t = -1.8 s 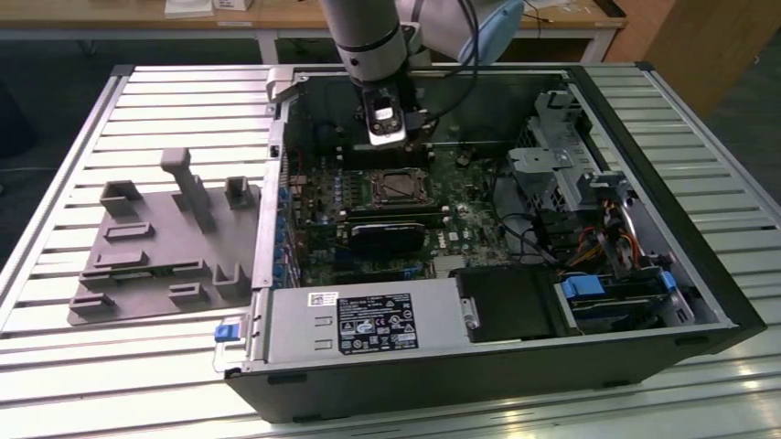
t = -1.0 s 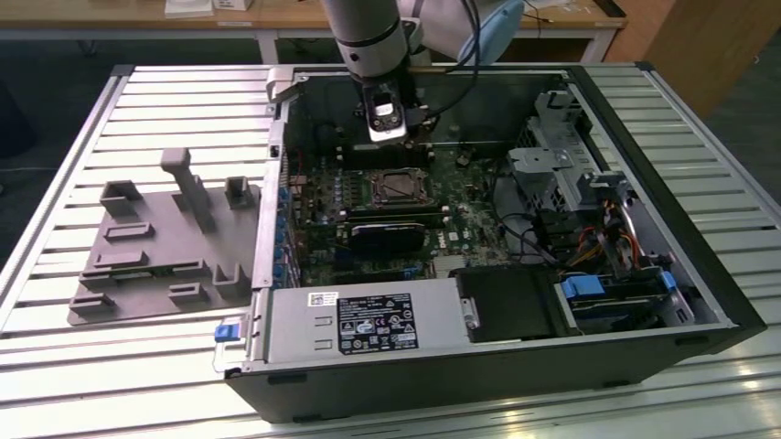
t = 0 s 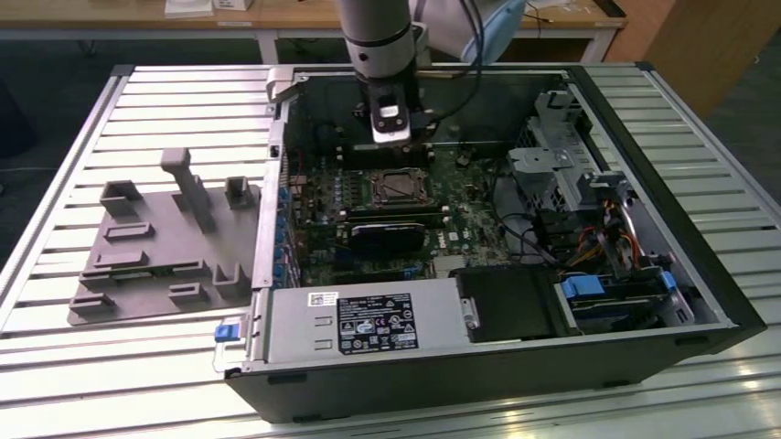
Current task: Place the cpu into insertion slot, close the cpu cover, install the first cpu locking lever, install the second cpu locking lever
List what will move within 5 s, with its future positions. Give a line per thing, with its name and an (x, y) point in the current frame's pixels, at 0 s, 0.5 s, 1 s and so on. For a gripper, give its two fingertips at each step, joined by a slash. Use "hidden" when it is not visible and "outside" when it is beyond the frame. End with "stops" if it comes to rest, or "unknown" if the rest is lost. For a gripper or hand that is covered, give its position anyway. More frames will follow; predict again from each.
metal cpu locking lever: (398, 161) (398, 164) (398, 167) (398, 172) (398, 174) stops
gripper: (402, 162)/(402, 162) (402, 165)/(401, 165) (402, 170)/(402, 170) (403, 176)/(403, 176) (403, 180)/(403, 180) (401, 184)/(401, 184) (401, 184)/(401, 184) (401, 185)/(401, 185) (401, 182)/(401, 182) (401, 178)/(401, 178) (402, 175)/(402, 175)

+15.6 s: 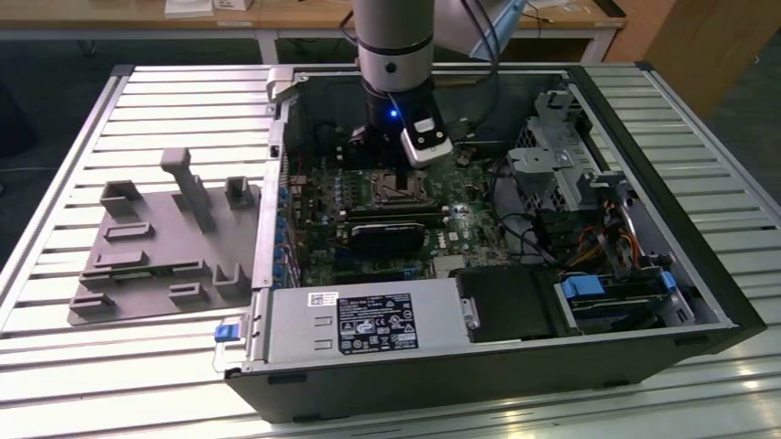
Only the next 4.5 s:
gripper: (402, 189)/(402, 189) (403, 195)/(403, 195) (401, 194)/(401, 194) (398, 196)/(397, 196) (394, 197)/(394, 197) (390, 198)/(390, 198) (389, 198)/(389, 198) (388, 198)/(387, 198) stops

